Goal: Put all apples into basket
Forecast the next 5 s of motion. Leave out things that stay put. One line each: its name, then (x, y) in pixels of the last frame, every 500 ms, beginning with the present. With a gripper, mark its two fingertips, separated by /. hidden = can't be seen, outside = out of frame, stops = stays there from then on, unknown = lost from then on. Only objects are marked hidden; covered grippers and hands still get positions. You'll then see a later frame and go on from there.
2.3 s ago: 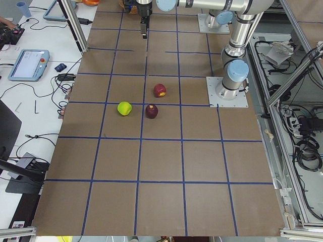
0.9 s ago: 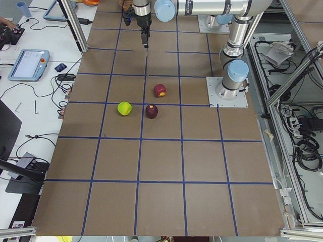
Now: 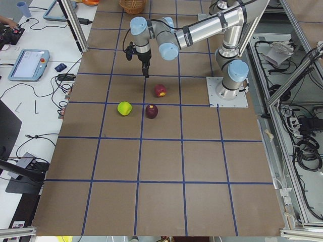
red-yellow apple: (160, 90) (160, 90) (161, 89) (158, 82) (153, 64) (149, 46) (149, 47) hidden hidden hidden hidden
robot's left gripper: (148, 80)/(150, 69) (155, 93)/(155, 82) (157, 95)/(157, 88) (152, 80)/(151, 72) (146, 52)/(148, 45) (145, 48)/(146, 41) (142, 53)/(143, 43) (136, 69)/(139, 58) (134, 97)/(140, 86) (144, 114)/(149, 102) (150, 118)/(154, 106)
robot's right gripper: outside outside outside outside (146, 3)/outside (146, 18)/(147, 11) (149, 27)/(150, 21) (149, 34)/(150, 29) (146, 46)/(147, 41) (148, 49)/(146, 42) (147, 48)/(145, 42)

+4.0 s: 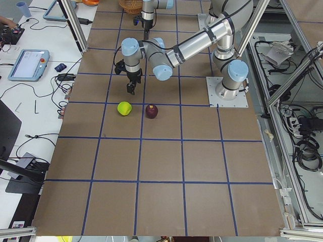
red-yellow apple: hidden hidden hidden (145, 48) (139, 30) (133, 13) hidden hidden hidden hidden hidden
dark red apple: (151, 111) (151, 110) (150, 110) (150, 109) (147, 90) (144, 69) (147, 57) (149, 46) (148, 47) hidden hidden
robot's left gripper: (133, 96)/(139, 85) (144, 114)/(148, 102) (150, 118)/(153, 106) (150, 115)/(153, 105) (144, 97)/(147, 88) (143, 73)/(145, 64) (147, 49)/(147, 40) (150, 47)/(150, 37) (143, 46)/(143, 36) (135, 64)/(137, 54) (127, 86)/(131, 75)
robot's right gripper: (146, 46)/(147, 40) (148, 49)/(146, 43) (147, 48)/(145, 42) (148, 50)/(145, 44) (143, 42)/(141, 36) (134, 11)/(134, 6) outside outside outside outside (138, 18)/(139, 12)

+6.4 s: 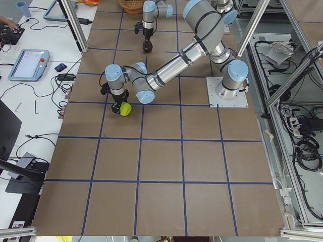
green apple: (124, 109) (132, 84) (141, 60) (143, 51) (144, 48) (145, 45) stops
robot's left gripper: (119, 114)/(126, 103) (124, 104)/(129, 94) (136, 68)/(139, 59) (143, 48)/(143, 40) (145, 47)/(145, 39) (139, 46)/(139, 37) (137, 48)/(138, 38) (144, 48)/(146, 37) (150, 45)/(152, 34) stops
robot's right gripper: (147, 51)/(148, 45) (143, 46)/(144, 40) (134, 22)/(134, 16) (133, 5)/outside outside outside (131, 6)/(130, 0) (133, 20)/(133, 13) (138, 35)/(139, 28) (142, 44)/(142, 36) (145, 48)/(145, 41)

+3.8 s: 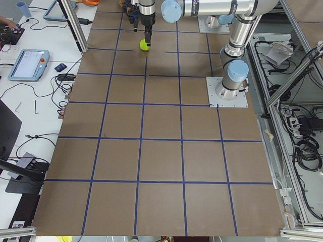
robot's right gripper: (136, 30)/(137, 23) (141, 42)/(141, 35) (145, 47)/(144, 39) (146, 50)/(146, 43) (147, 51)/(147, 44) (145, 48)/(145, 42) (142, 41)/(143, 35) (136, 19)/(137, 13) outside outside outside

